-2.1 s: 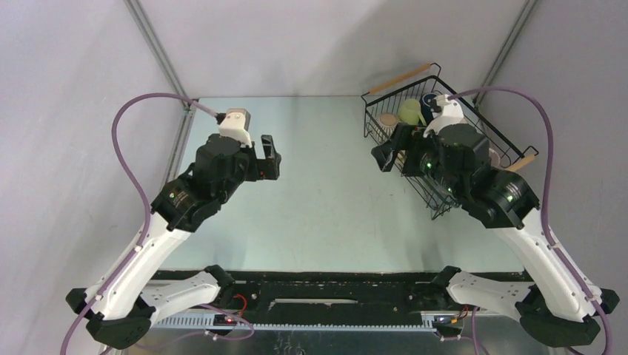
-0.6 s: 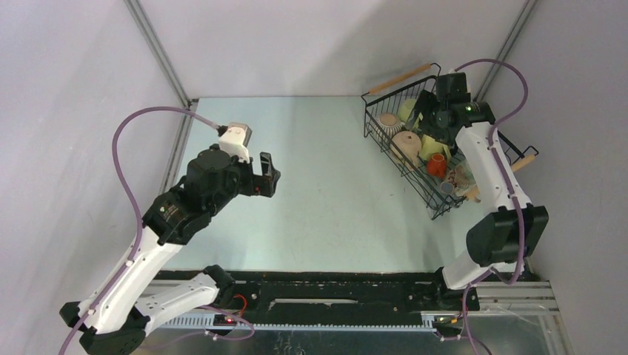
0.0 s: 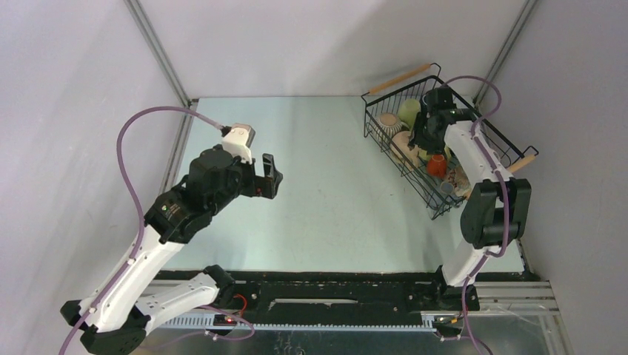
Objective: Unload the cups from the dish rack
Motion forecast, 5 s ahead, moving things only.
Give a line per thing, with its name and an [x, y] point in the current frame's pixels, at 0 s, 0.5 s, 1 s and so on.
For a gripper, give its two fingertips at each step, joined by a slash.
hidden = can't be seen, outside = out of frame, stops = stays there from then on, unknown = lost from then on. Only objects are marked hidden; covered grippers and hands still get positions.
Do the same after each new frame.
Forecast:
beige round mug: [405, 148] [405, 148] [405, 147] [406, 147] [408, 145] [410, 141] [412, 135] [414, 129] [412, 124] [407, 118] [395, 112]
robot's left gripper: [251, 168]/[281, 174] [252, 171]/[282, 178] [254, 174]/[284, 181] [257, 176]/[286, 183] [258, 176]/[287, 183] [259, 176]/[289, 182] [275, 175]/[303, 177] [306, 159]/[330, 154] [362, 134]/[370, 113] [383, 122]/[382, 96] [385, 124]/[382, 98]
robot's right gripper: [413, 148]/[428, 152] [409, 157]/[422, 160] [407, 158]/[418, 160] [409, 160]/[414, 161] [410, 159]/[415, 159] [413, 148]/[418, 149] [415, 145]/[420, 145] [420, 130]/[426, 131] [427, 123]/[432, 125] [416, 118]/[421, 120] [404, 112]/[408, 114]

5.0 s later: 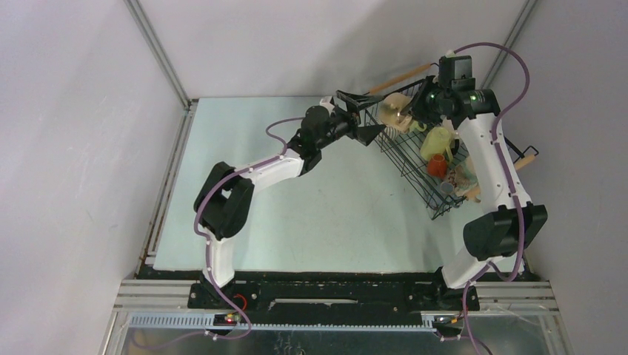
beige round mug: [395, 112] [390, 111] [386, 110] [382, 111] [375, 113] [346, 117] [301, 129] [261, 146] [241, 155] stops
robot's left gripper: [385, 124]/[382, 98] [384, 118]/[378, 94] [378, 105]/[376, 100] [372, 102]/[372, 102] [366, 99]/[366, 99] [346, 100]/[346, 100] [300, 122]/[300, 122] [265, 143]/[265, 143] [254, 148]/[254, 148] [253, 151]/[254, 151] [241, 153]/[258, 146]
robot's right gripper: [404, 112]/[409, 114] [397, 113]/[401, 116] [394, 109]/[398, 113] [389, 116]/[392, 120] [379, 111]/[389, 125] [380, 112]/[395, 127] [380, 125]/[400, 137] [369, 135]/[390, 143] [362, 145]/[384, 152] [362, 149]/[384, 155] [360, 150]/[383, 156]

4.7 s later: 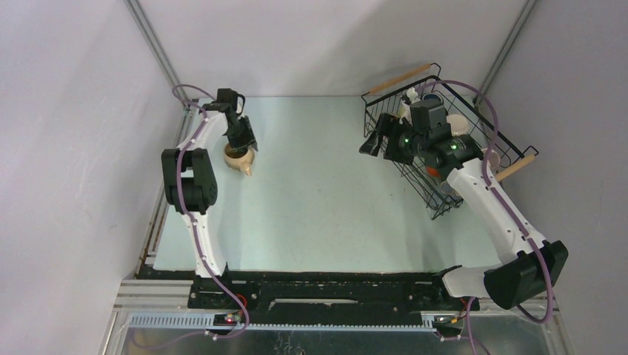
robot's left gripper: [248, 153]/[256, 149] [234, 144]/[257, 134] [244, 142]/[271, 135] [270, 161]/[297, 162] [286, 175]/[311, 181] [289, 175]/[313, 183] [292, 176]/[315, 184] stops
robot's right gripper: [361, 150]/[383, 156] [359, 150]/[384, 156] [364, 144]/[390, 151] [394, 128]/[421, 139] [417, 140]/[445, 153] [427, 167]/[450, 178] [431, 176]/[454, 187] [433, 176]/[455, 187] [431, 176]/[455, 188] [434, 182]/[457, 192] [437, 186]/[453, 192]

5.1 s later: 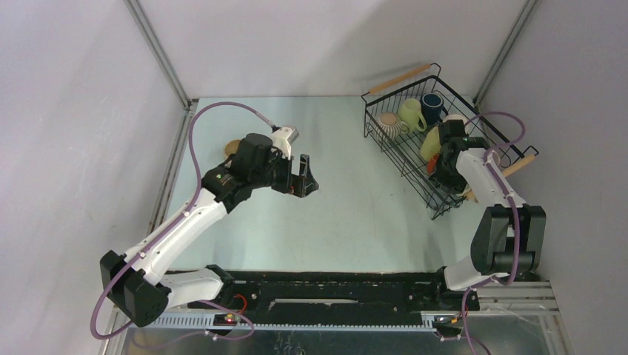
grey-blue mug: [443, 189] [439, 187] [436, 183] [433, 179] [430, 174] [429, 166] [427, 159] [424, 150] [421, 140] [416, 134] [409, 126]
robot's left gripper: [294, 178]/[317, 186] [294, 179]/[318, 186] [295, 179]/[318, 186] [295, 179]/[318, 186] [295, 179]/[318, 187] [296, 180]/[319, 187] [322, 166]/[342, 166] [365, 133]/[380, 128] [380, 133]/[394, 126] [391, 134]/[399, 121] [398, 125]/[398, 110]
robot's right gripper: [437, 186]/[453, 192] [435, 184]/[450, 191] [434, 182]/[448, 188] [434, 179]/[448, 186] [428, 162]/[440, 170] [424, 161]/[436, 168] [430, 145]/[442, 152] [433, 131]/[446, 139] [429, 125]/[442, 134] [422, 121]/[434, 130] [420, 112]/[429, 123]

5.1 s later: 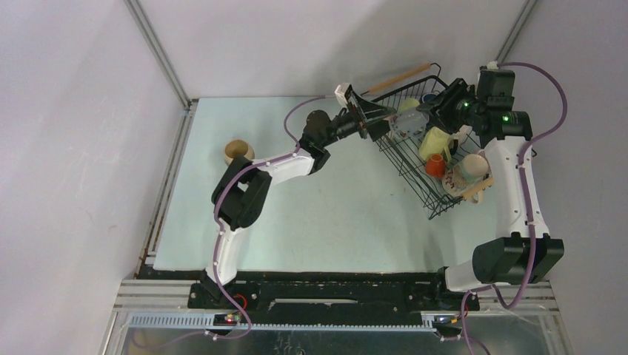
grey-blue mug: [408, 123] [402, 119] [397, 123] [385, 125] [350, 128] [295, 147] [270, 145] [270, 149] [274, 153] stops
robot's left gripper: [398, 123]/[396, 110] [397, 116]/[395, 110] [396, 114]/[396, 114] [390, 120]/[390, 119] [354, 119]/[354, 119] [300, 146]/[300, 146] [279, 144]/[279, 144] [280, 147]/[280, 147] [284, 151]/[284, 151] [285, 155]/[285, 155] [281, 153]/[290, 152]
robot's right gripper: [418, 108]/[427, 119] [412, 103]/[419, 113] [410, 110]/[415, 120] [403, 116]/[417, 136] [400, 126]/[420, 142] [393, 134]/[416, 146] [396, 140]/[421, 152] [395, 145]/[420, 156] [394, 149]/[419, 160] stops

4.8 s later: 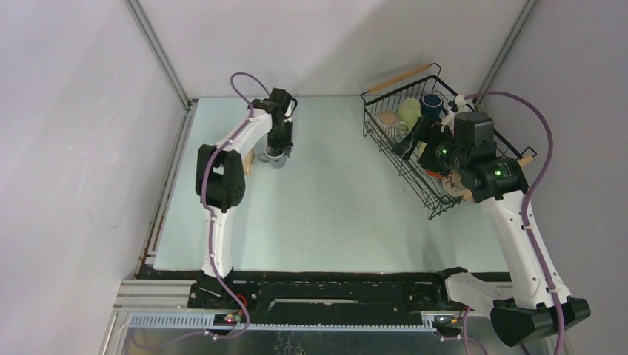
robot's left gripper: [282, 155]/[288, 155] [278, 148]/[296, 148] [273, 139]/[300, 140] [288, 151]/[314, 156] [299, 166]/[324, 174] [301, 165]/[326, 174] [303, 165]/[327, 174] stops
robot's right gripper: [393, 150]/[419, 160] [393, 150]/[419, 160] [394, 149]/[420, 160] [414, 143]/[439, 158] [438, 139]/[465, 155] [457, 152]/[483, 169] [463, 158]/[488, 174] [464, 155]/[488, 172] [459, 155]/[483, 171] [455, 159]/[479, 175] [454, 160]/[477, 175]

